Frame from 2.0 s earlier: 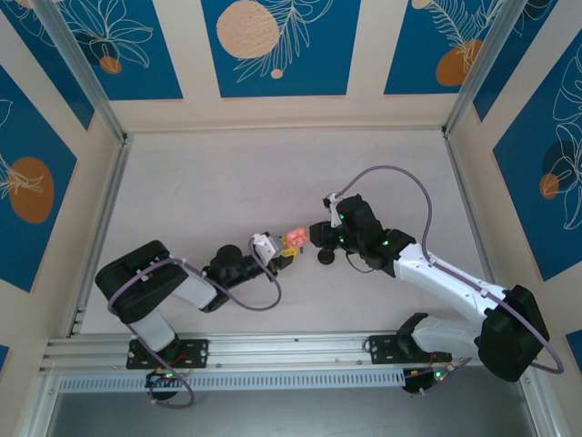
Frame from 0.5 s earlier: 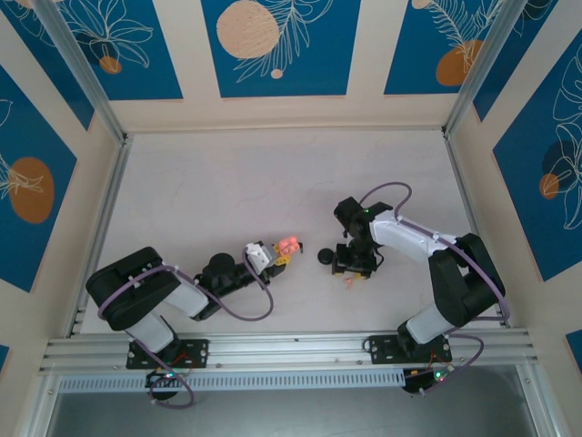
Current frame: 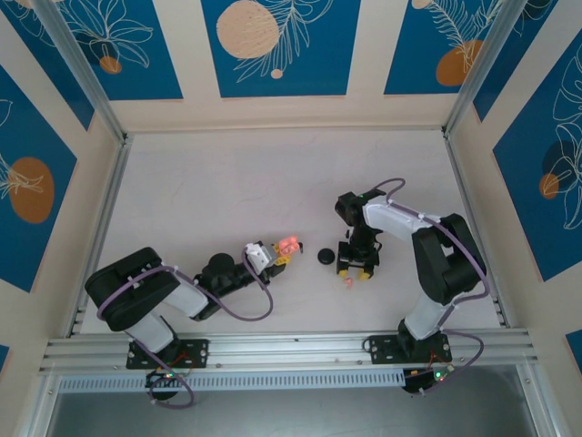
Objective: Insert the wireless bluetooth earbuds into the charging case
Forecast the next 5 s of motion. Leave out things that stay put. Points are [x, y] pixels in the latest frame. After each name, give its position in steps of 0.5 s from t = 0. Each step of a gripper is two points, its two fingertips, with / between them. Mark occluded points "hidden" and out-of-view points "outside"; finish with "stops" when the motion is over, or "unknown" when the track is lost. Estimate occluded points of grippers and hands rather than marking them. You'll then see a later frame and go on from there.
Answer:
robot's right gripper: [345, 276]/[359, 278] [344, 280]/[355, 281] [345, 282]/[353, 282] [341, 269]/[349, 269] [317, 243]/[325, 242] [307, 239]/[315, 236] [302, 236]/[309, 233] [300, 238]/[307, 235] [299, 239]/[306, 236] [299, 241]/[309, 238] [300, 242]/[312, 239]

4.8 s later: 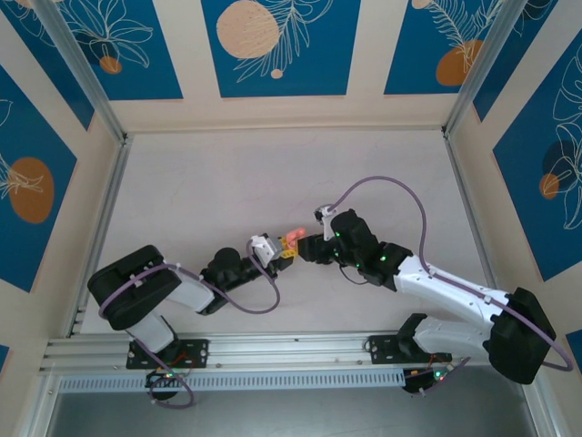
pink charging case: [296, 238] [296, 238] [298, 240] [304, 248] [305, 252] [306, 254] [307, 257] [307, 257] [308, 257] [308, 258] [326, 228]
robot's left gripper: [294, 243]/[297, 248] [294, 243]/[297, 248] [296, 245]/[299, 250] [302, 254]/[303, 259] [304, 258]/[305, 264] [304, 258]/[305, 263] [305, 258]/[306, 264] [305, 258]/[306, 263] [305, 258]/[306, 264] [302, 248]/[307, 265] [284, 230]/[300, 250]
robot's right gripper: [299, 242]/[311, 239] [297, 239]/[309, 236] [309, 231]/[318, 229] [322, 234]/[328, 224] [320, 259]/[320, 232] [312, 272]/[309, 246] [318, 271]/[315, 248] [320, 261]/[318, 243] [313, 264]/[311, 253] [316, 259]/[315, 252] [332, 229]/[332, 224]

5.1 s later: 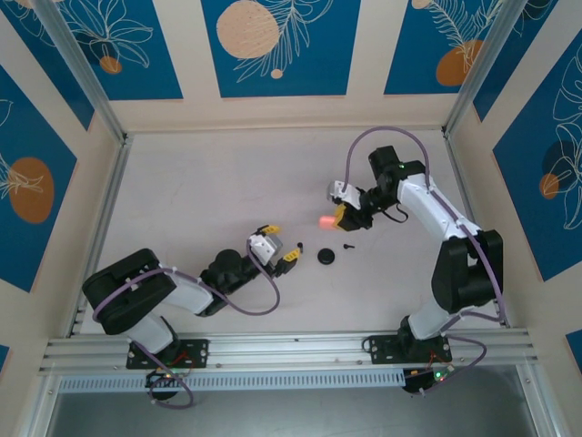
pink charging case: [329, 222] [346, 218] [356, 215] stops
robot's left gripper: [282, 230]/[298, 249] [284, 221]/[301, 239] [285, 220]/[302, 237] [287, 216]/[304, 233] [291, 213]/[307, 231] [293, 212]/[309, 230] [295, 209]/[312, 224] [300, 222]/[317, 233] [316, 240]/[332, 249] [320, 247]/[336, 255] [319, 252]/[335, 260]
robot's right gripper: [335, 225]/[335, 220] [358, 216]/[359, 212] [360, 218]/[361, 215] [362, 217]/[363, 213] [361, 217]/[362, 211] [361, 215]/[363, 206] [359, 200]/[365, 190] [354, 198]/[366, 195] [372, 202]/[383, 210] [372, 209]/[382, 218] [374, 209]/[384, 218]

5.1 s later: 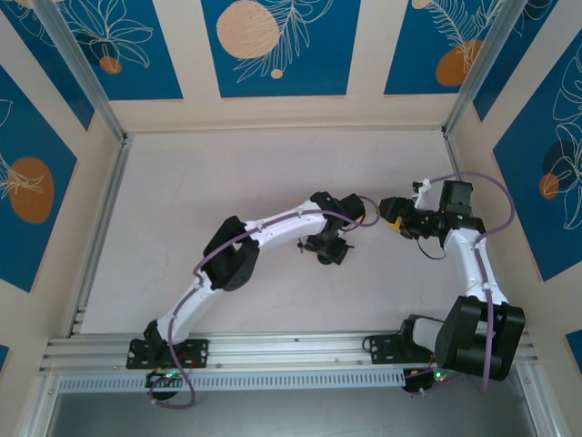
round black charging case: [326, 257] [326, 257] hidden hidden hidden hidden hidden [314, 239] [311, 245] [307, 251] [305, 253]
robot's left gripper: [319, 253]/[335, 261] [321, 255]/[333, 262] [313, 256]/[322, 266] [303, 258]/[306, 272] [307, 252]/[308, 267] [308, 249]/[309, 264] [308, 250]/[310, 265] [298, 231]/[304, 258] [290, 233]/[294, 255] [301, 246]/[301, 259] [301, 249]/[301, 253]
robot's right gripper: [374, 209]/[384, 218] [376, 210]/[386, 219] [374, 211]/[381, 219] [355, 225]/[358, 231] [324, 253]/[329, 257] [311, 261]/[318, 265] [308, 261]/[311, 263] [316, 248]/[318, 247] [316, 252]/[316, 248] [308, 261]/[308, 256] [308, 261]/[307, 255]

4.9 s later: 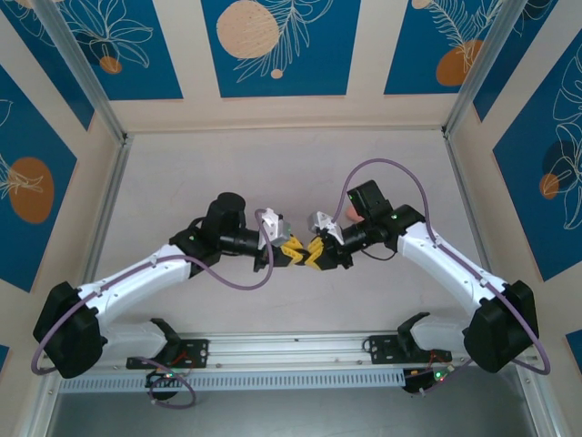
round black charging case: [304, 257] [311, 237] [316, 225] [316, 223] [316, 222] [317, 238] [311, 259] [303, 267] [303, 261] [307, 252] [308, 245]
robot's left gripper: [301, 250]/[301, 255] [304, 234]/[305, 238] [310, 215]/[311, 218] [311, 213]/[311, 216] [310, 213]/[311, 221] [302, 225]/[306, 244] [295, 242]/[298, 262] [299, 259]/[299, 274] [302, 259]/[302, 265] [306, 247]/[307, 252] [307, 245]/[308, 251]
robot's right gripper: [307, 262]/[307, 257] [323, 249]/[326, 229] [323, 242]/[326, 220] [315, 237]/[315, 223] [314, 231]/[314, 226] [321, 239]/[322, 233] [317, 266]/[317, 260] [309, 272]/[308, 266] [313, 266]/[312, 249] [320, 259]/[318, 240] [314, 253]/[312, 242]

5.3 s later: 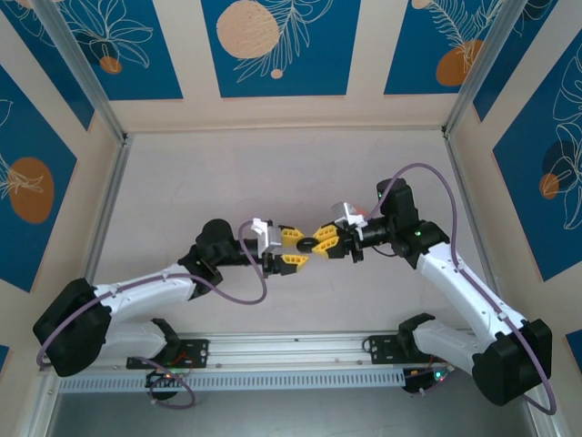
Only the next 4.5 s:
round black charging case: [307, 245] [310, 257] [307, 261] [303, 260] [303, 258] [303, 256] [304, 253] [289, 247] [269, 238] [261, 234]
robot's left gripper: [307, 241]/[308, 258] [298, 246]/[300, 268] [300, 255]/[300, 272] [301, 259]/[301, 271] [302, 260]/[302, 269] [302, 261]/[302, 267] [302, 259]/[302, 264] [294, 254]/[295, 260] [267, 243]/[270, 246] [263, 238]/[266, 241]
robot's right gripper: [314, 246]/[313, 243] [316, 258]/[315, 254] [311, 264]/[311, 260] [308, 262]/[307, 259] [308, 262]/[307, 258] [306, 264]/[303, 247] [312, 245]/[312, 229] [316, 232]/[319, 217] [305, 217]/[312, 214] [298, 234]/[308, 233]

